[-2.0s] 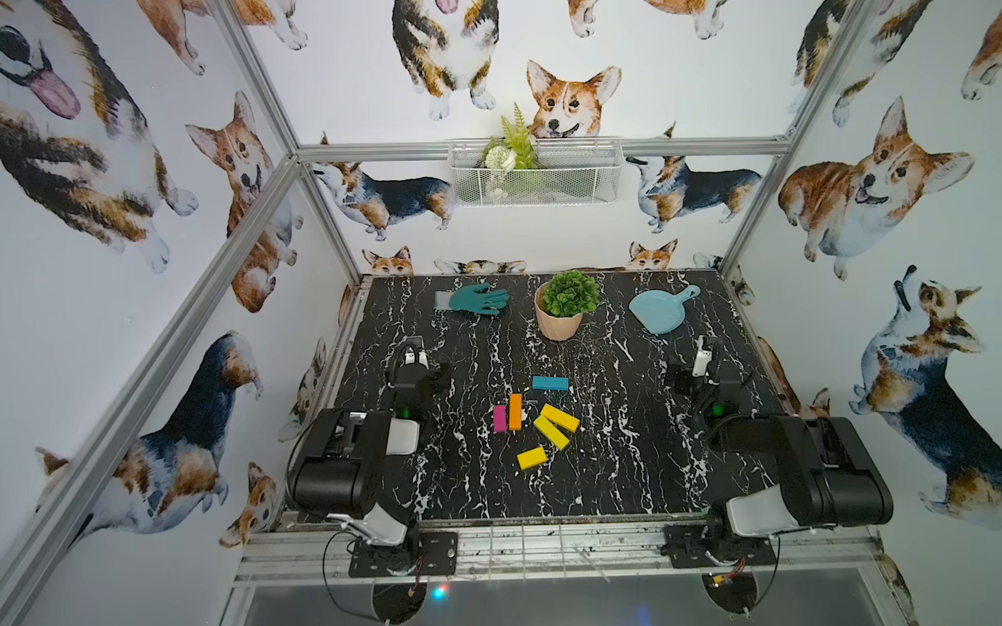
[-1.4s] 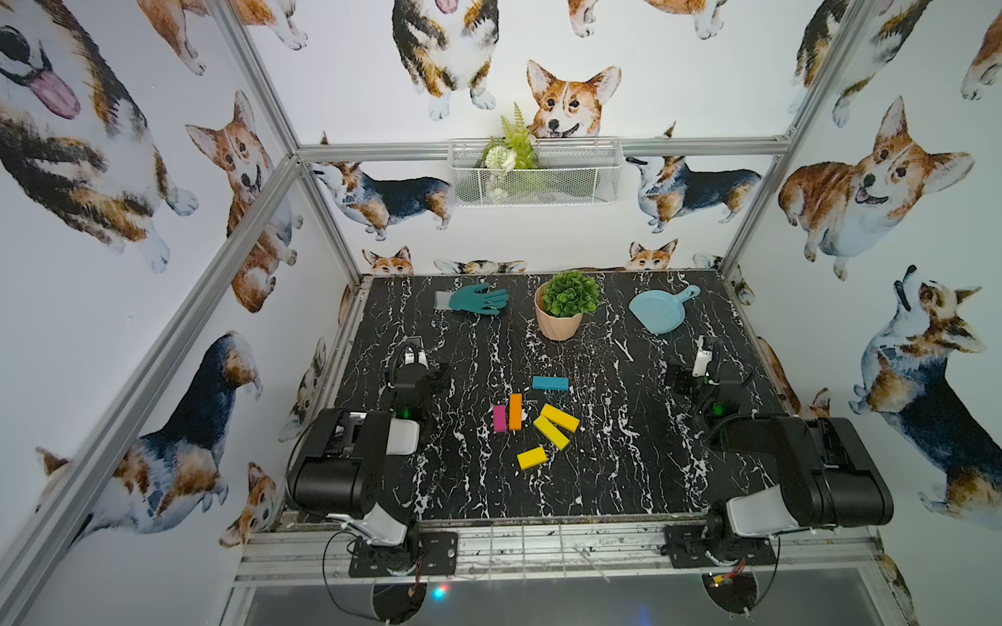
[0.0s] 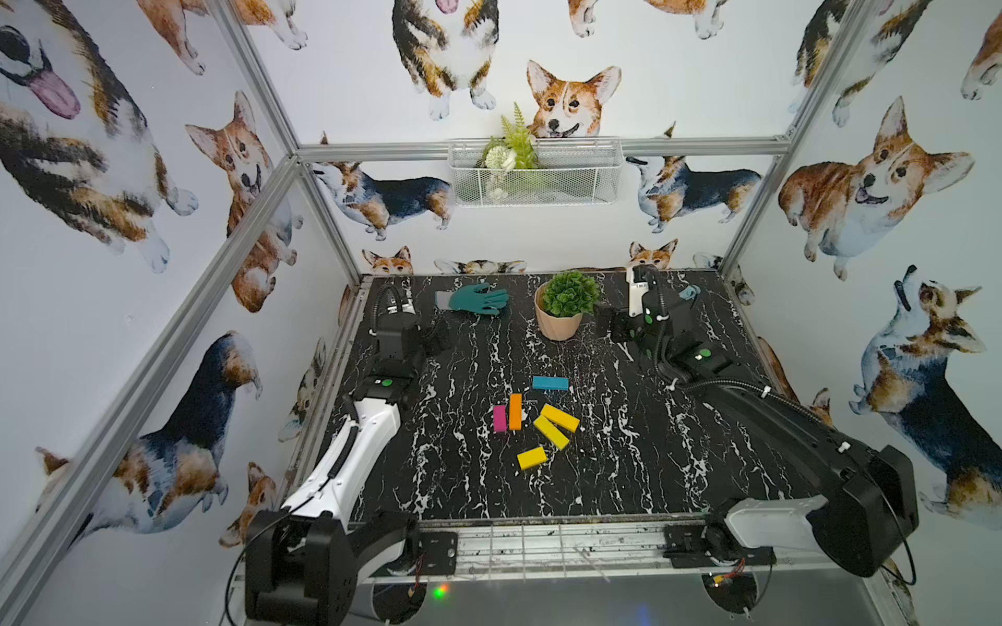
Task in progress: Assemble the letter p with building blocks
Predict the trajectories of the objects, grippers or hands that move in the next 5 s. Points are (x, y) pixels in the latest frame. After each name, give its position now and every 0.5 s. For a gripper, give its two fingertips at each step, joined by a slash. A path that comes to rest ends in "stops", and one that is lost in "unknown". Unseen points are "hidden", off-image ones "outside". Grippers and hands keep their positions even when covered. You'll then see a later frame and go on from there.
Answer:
long yellow block: (551, 432) (551, 432) (551, 432) (544, 430) (529, 428) stops
left gripper: (394, 333)/(423, 333) (400, 351)/(429, 349) stops
right gripper: (614, 332)/(634, 321) (586, 402)/(597, 385) (558, 439)/(570, 423) (537, 433)/(552, 426) (521, 426)/(538, 424) (555, 418)/(569, 409) (549, 422)/(562, 412) (537, 423)/(552, 416) (543, 402)/(555, 390) (545, 393)/(554, 377) (542, 393)/(550, 378)

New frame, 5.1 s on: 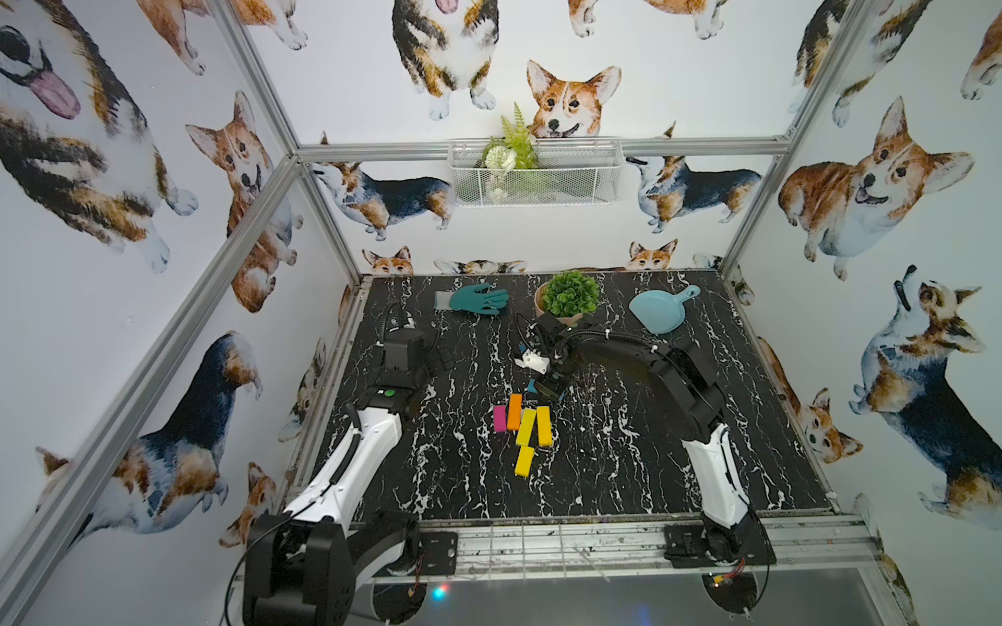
right gripper: (542, 393)/(549, 379) (542, 387)/(549, 373) (542, 385)/(548, 371) (550, 390)/(553, 376) (557, 396)/(559, 382) (558, 371)/(562, 355) (563, 369)/(574, 355) (543, 415)/(556, 404) (535, 429)/(554, 423) (536, 428)/(552, 422) (544, 423)/(559, 418)

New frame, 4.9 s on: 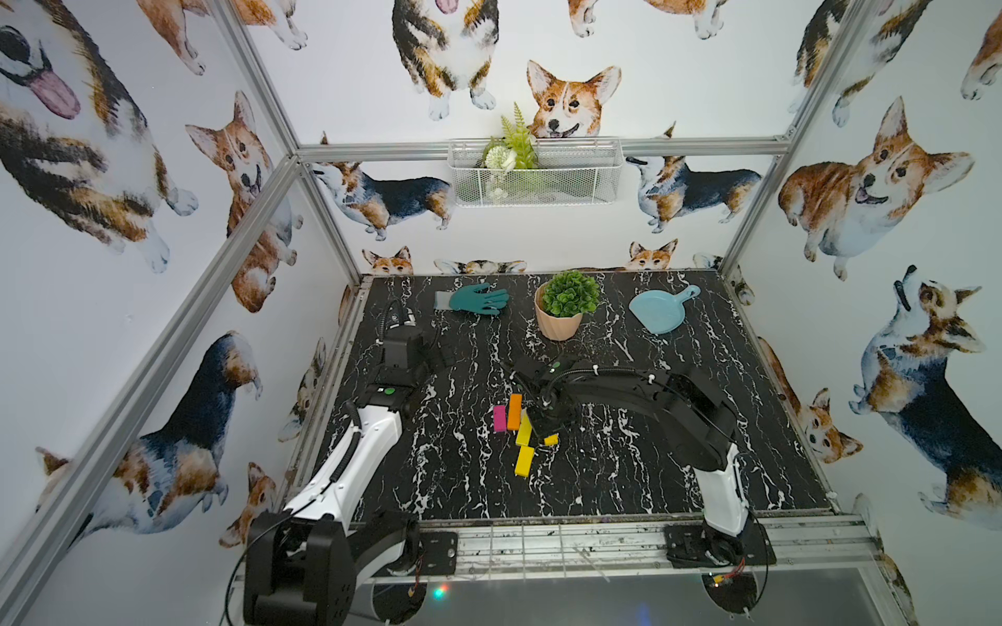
long yellow block: (546, 426) (572, 407) (585, 400) stops
right gripper: (539, 427)/(554, 421) (564, 408)/(580, 404) (577, 402)/(593, 398) (577, 403)/(593, 400) (575, 405)/(590, 402) (575, 404)/(590, 402) (571, 402)/(587, 401) (571, 402)/(587, 399) (570, 396)/(589, 393) (549, 405)/(564, 399) (549, 404)/(564, 398)

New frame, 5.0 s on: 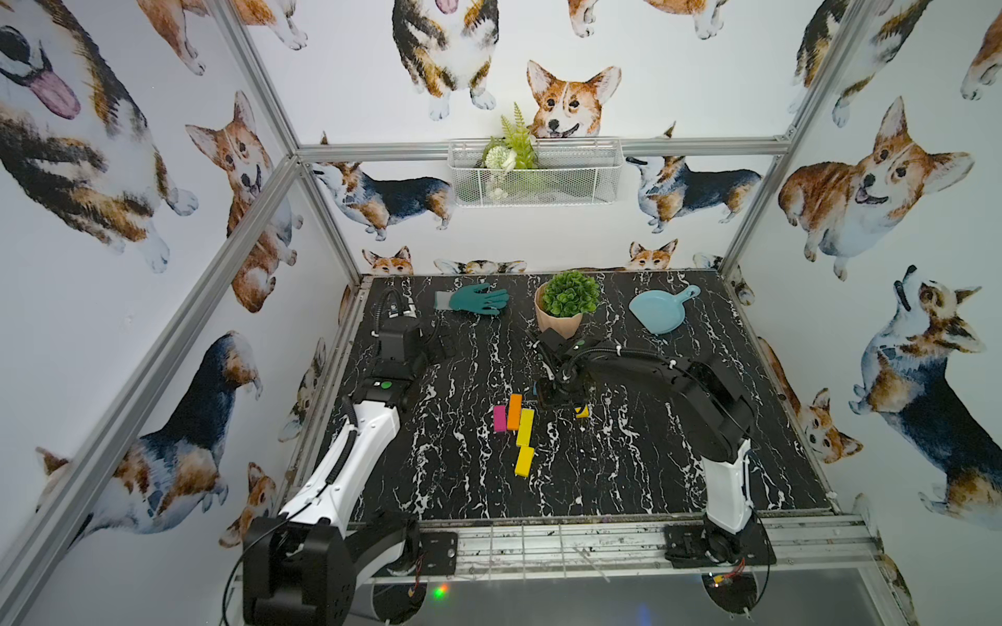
left gripper: (399, 346)/(427, 344) (399, 346)/(427, 344) (407, 344)/(435, 344) (488, 358)/(504, 372) (532, 377)/(536, 390) (545, 379)/(545, 393) (553, 382)/(553, 396) (556, 383)/(554, 396) (518, 356)/(528, 371) (480, 344)/(500, 356) (455, 346)/(479, 354)
right gripper: (549, 404)/(564, 398) (553, 402)/(567, 396) (562, 393)/(576, 388) (590, 387)/(601, 382) (587, 397)/(596, 392) (586, 401)/(595, 396) (586, 401)/(595, 396) (586, 402)/(595, 398) (578, 404)/(594, 399) stops

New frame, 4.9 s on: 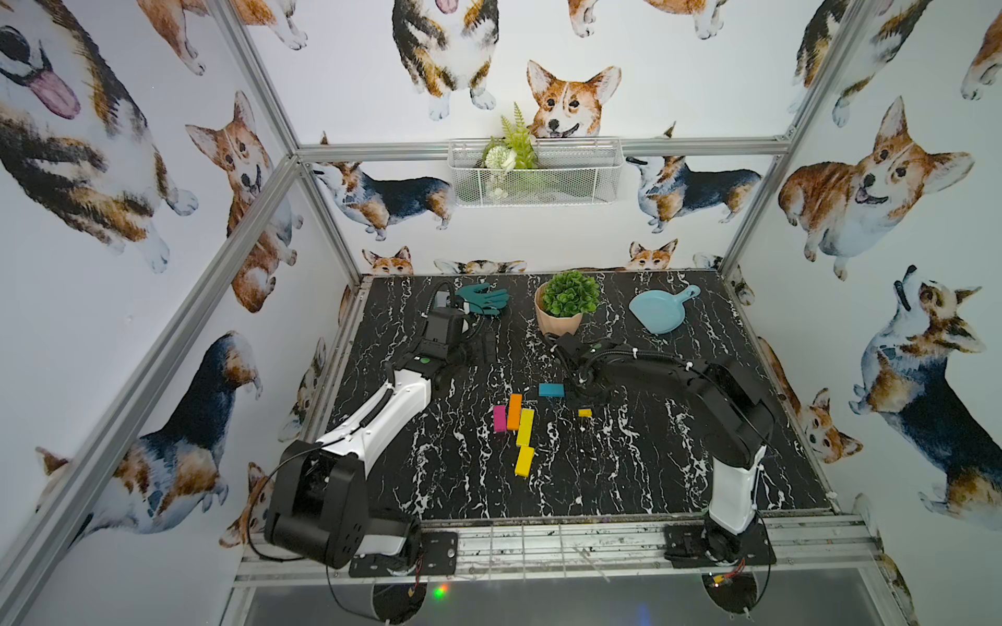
left gripper: (457, 346)/(481, 354) (448, 349)/(473, 355) (445, 349)/(470, 354) (445, 349)/(470, 354) (438, 345)/(463, 350) (429, 345)/(456, 347) (422, 346)/(449, 348) (418, 347)/(444, 348) (410, 346)/(437, 346) (408, 346)/(435, 345) (398, 344)/(424, 343)
right gripper: (575, 401)/(590, 398) (573, 402)/(589, 399) (572, 404)/(587, 400) (570, 404)/(586, 401) (559, 403)/(577, 398) (531, 417)/(550, 412) (515, 425)/(534, 422) (516, 429)/(534, 425) (524, 430)/(539, 423) (530, 429)/(545, 421) (521, 430)/(537, 423)

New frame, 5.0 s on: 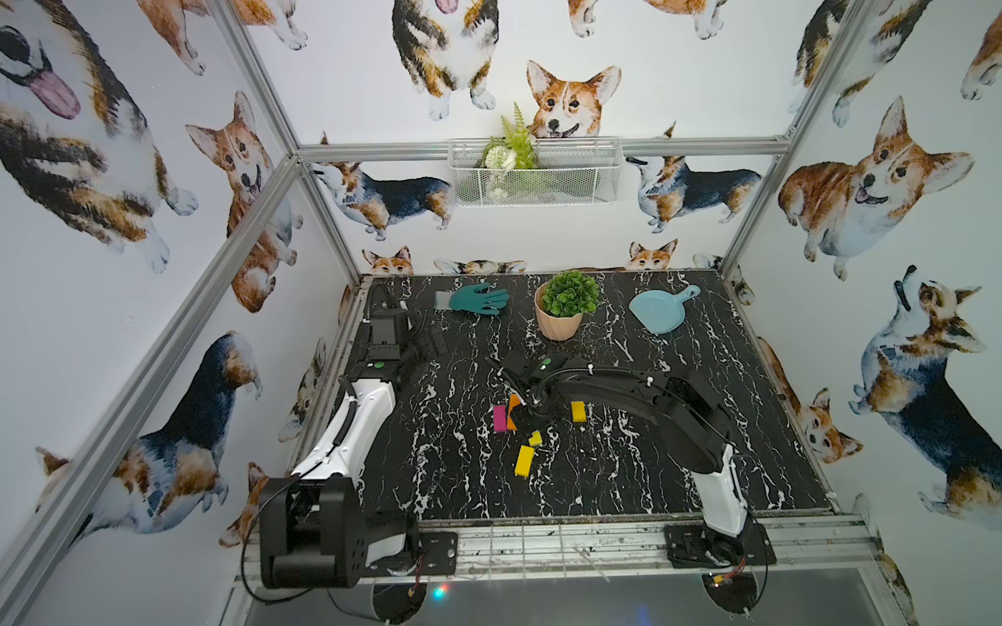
long yellow block: (529, 429) (532, 430) (554, 429) (560, 434) (559, 435) (558, 436) (566, 434) (571, 434) stops
right gripper: (521, 430)/(537, 423) (524, 434)/(539, 424) (548, 434)/(561, 423) (554, 439)/(566, 428) (550, 437)/(563, 426) (548, 438)/(561, 427) (559, 438)/(568, 426) (568, 440)/(571, 426) stops

